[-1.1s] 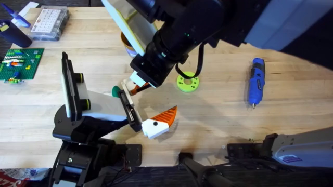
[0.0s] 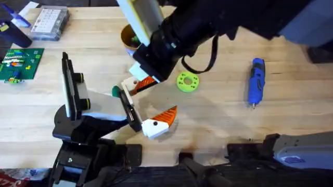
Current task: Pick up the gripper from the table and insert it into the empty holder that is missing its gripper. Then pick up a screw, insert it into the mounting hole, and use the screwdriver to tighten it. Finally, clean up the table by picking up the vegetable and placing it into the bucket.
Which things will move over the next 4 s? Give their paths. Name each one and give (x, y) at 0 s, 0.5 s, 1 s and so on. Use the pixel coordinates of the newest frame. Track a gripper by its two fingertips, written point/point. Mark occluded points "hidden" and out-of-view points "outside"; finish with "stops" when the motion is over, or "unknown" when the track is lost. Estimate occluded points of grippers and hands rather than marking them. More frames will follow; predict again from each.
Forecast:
right gripper: (138, 76)/(144, 80) (135, 84)/(140, 87) (135, 84)/(140, 88) stops

